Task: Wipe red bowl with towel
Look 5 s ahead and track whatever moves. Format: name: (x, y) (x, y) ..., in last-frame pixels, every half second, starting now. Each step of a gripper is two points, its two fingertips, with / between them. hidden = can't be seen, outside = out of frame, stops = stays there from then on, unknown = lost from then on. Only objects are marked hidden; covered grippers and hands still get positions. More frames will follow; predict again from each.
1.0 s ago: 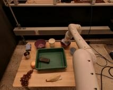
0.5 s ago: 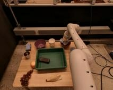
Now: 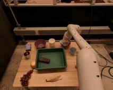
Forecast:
blue-grey towel: (64, 42) (66, 42) (67, 41) (63, 41) (65, 43) (67, 42) (66, 41) (65, 42) (65, 43) (67, 42) (66, 41)
robot's right gripper: (63, 41)/(63, 41) (65, 42)/(65, 42) (66, 40)/(66, 40) (62, 40)/(62, 39) (64, 42)/(64, 41) (67, 42)/(67, 41) (65, 40)/(65, 39) (63, 41)/(63, 40) (64, 43)/(64, 42) (67, 42)/(67, 41) (65, 40)/(65, 40)

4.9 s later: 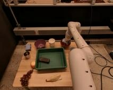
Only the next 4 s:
blue-grey towel: (66, 41) (64, 42) (65, 43) (67, 42) (66, 41) (65, 42) (64, 42) (65, 42) (65, 42)
robot's right gripper: (66, 40)/(66, 40) (63, 41)/(62, 41) (64, 43)/(64, 42) (67, 42)/(66, 42) (65, 40)/(65, 40) (62, 40)/(62, 40) (63, 41)/(63, 41) (66, 41)/(66, 41) (65, 40)/(65, 40)

